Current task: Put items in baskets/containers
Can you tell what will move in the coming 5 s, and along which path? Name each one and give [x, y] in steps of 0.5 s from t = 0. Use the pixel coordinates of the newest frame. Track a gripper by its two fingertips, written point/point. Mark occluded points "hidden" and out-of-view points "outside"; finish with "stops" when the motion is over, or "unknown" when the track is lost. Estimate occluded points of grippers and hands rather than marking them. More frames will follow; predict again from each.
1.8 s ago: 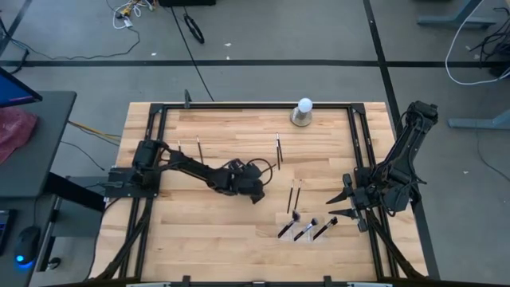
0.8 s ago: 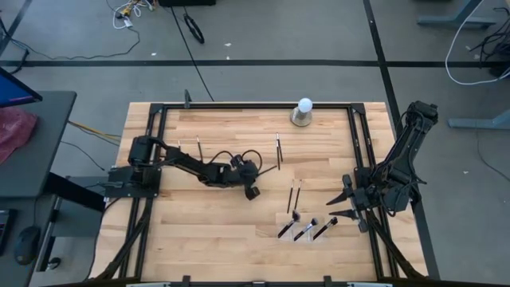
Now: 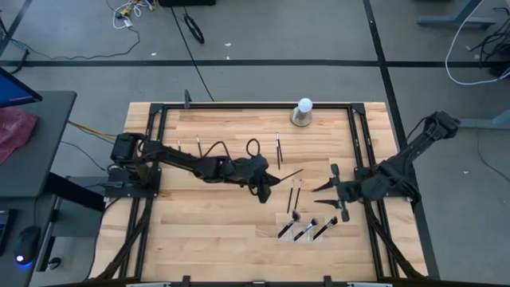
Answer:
thin black makeup brush: [288, 176] [291, 176] [291, 176] [290, 177] [296, 184] [310, 188] [316, 192] [315, 195] [312, 208] [309, 220] [307, 223]
robot's left gripper: [280, 181]/[280, 181] [282, 181]/[283, 181] [281, 181]/[282, 181] [281, 180]/[282, 180] [283, 165]/[285, 173] [293, 181]/[295, 193] [308, 185]/[309, 199] [314, 192]/[314, 196] [313, 196]/[314, 197] [319, 214]/[319, 215] [317, 220]/[317, 221]
robot's right gripper: [314, 201]/[312, 191] [296, 188]/[295, 178] [289, 179]/[289, 174] [290, 175]/[290, 174] [295, 182]/[295, 181] [310, 191]/[310, 191] [311, 194]/[311, 193] [311, 194]/[311, 194] [312, 204]/[309, 194] [326, 205]/[321, 194] [333, 211]/[327, 202]

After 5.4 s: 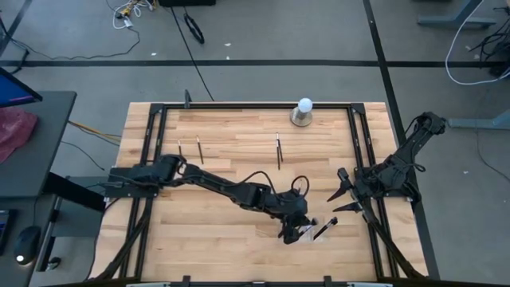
thin black makeup brush: [200, 150] [200, 150] [200, 150] [200, 150] [200, 150] [200, 150] [200, 150] [200, 150] [200, 150] [202, 152] [210, 161]
robot's left gripper: [310, 222]/[310, 224] [307, 219]/[307, 223] [310, 208]/[311, 219] [303, 201]/[304, 213] [234, 157]/[241, 165] [208, 154]/[216, 159] [197, 146]/[211, 146] [196, 143]/[207, 142] [197, 147]/[204, 147] [201, 150]/[204, 150] [211, 160]/[211, 160]

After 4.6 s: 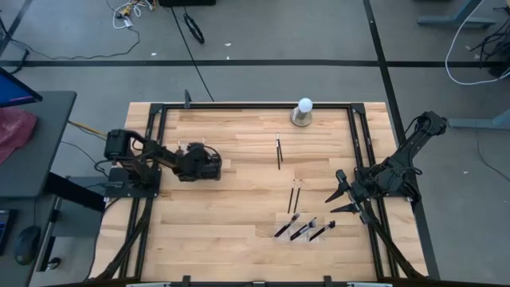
thin black makeup brush: [202, 152] [212, 164] [222, 172] [241, 178] [288, 182] [304, 187] [304, 187] [305, 192] [316, 205] [331, 228] [325, 227]
robot's left gripper: [203, 152]/[204, 152] [214, 162]/[214, 163] [225, 173]/[226, 173] [242, 174]/[243, 175] [290, 182]/[290, 183] [304, 186]/[305, 187] [304, 186]/[305, 187] [304, 187]/[304, 188] [302, 183]/[305, 195] stops
robot's right gripper: [331, 212]/[326, 203] [331, 212]/[326, 203] [331, 212]/[326, 203] [329, 209]/[324, 200] [316, 191]/[315, 181] [309, 187]/[309, 176] [309, 188]/[309, 181] [310, 191]/[309, 189] [323, 204]/[323, 204] [335, 220]/[335, 220] [327, 225]/[327, 224]

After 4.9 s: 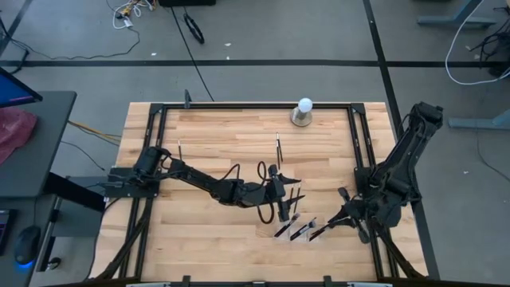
thin black makeup brush: [180, 154] [180, 154] [180, 154] [180, 154] [180, 154] [180, 154] [180, 154] [193, 154] [210, 157] [223, 167] [230, 175]
robot's left gripper: [301, 181]/[305, 195] [301, 180]/[305, 194] [301, 180]/[305, 194] [268, 166]/[276, 176] [215, 159]/[223, 163] [187, 151]/[197, 151] [178, 150]/[188, 148] [190, 150]/[196, 149] [213, 160]/[216, 160] [224, 171]/[225, 171] [231, 178]/[232, 179]
robot's right gripper: [329, 224]/[329, 224] [326, 228]/[324, 225] [330, 231]/[324, 221] [331, 220]/[328, 211] stops

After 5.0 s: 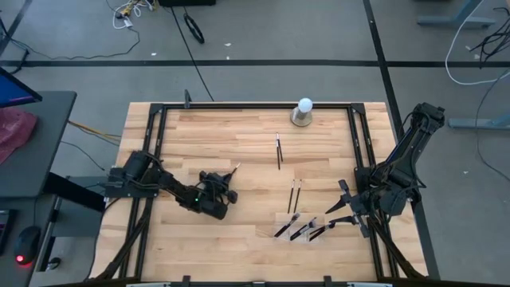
thin black makeup brush: [230, 175] [238, 178] [256, 181] [278, 184] [297, 189] [297, 189] [304, 197] [311, 209] [318, 221] [322, 229] [321, 230]
robot's left gripper: [231, 178]/[232, 179] [239, 181]/[240, 181] [252, 180]/[252, 180] [285, 187]/[285, 188] [293, 189]/[293, 190] [293, 189]/[293, 191] [291, 186]/[293, 193] [289, 184]/[292, 196] [289, 183]/[292, 195] stops
robot's right gripper: [329, 222]/[326, 214] [329, 222]/[326, 214] [325, 217]/[323, 209] [311, 198]/[311, 187] [305, 196]/[304, 183] [304, 190]/[304, 187] [309, 197]/[309, 196] [336, 226]/[335, 226] [327, 228]/[326, 227] [327, 233]/[323, 226] [332, 222]/[327, 211]

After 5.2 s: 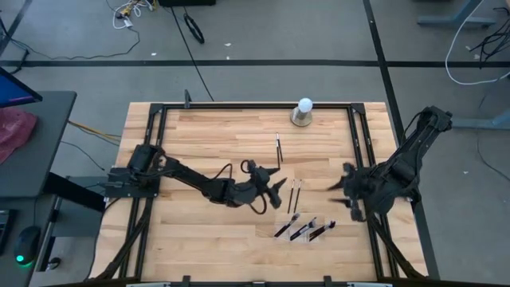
thin black makeup brush: [278, 155] [278, 155] [278, 155] [278, 155] [272, 157] [258, 165] [251, 169] hidden hidden hidden hidden
robot's left gripper: [281, 168]/[288, 177] [275, 157]/[283, 161] [274, 157]/[282, 162] [270, 161]/[278, 165] [268, 163]/[273, 166] [258, 172]/[262, 174] [244, 170]/[252, 175] [231, 161]/[242, 166] [244, 160]/[256, 164] [256, 163]/[266, 167] [257, 172]/[261, 176]
robot's right gripper: [328, 200]/[327, 191] [328, 180]/[330, 173] [328, 181]/[329, 173] [328, 181]/[329, 173] [328, 181]/[329, 173] [325, 184]/[326, 177] [324, 188]/[325, 181] stops

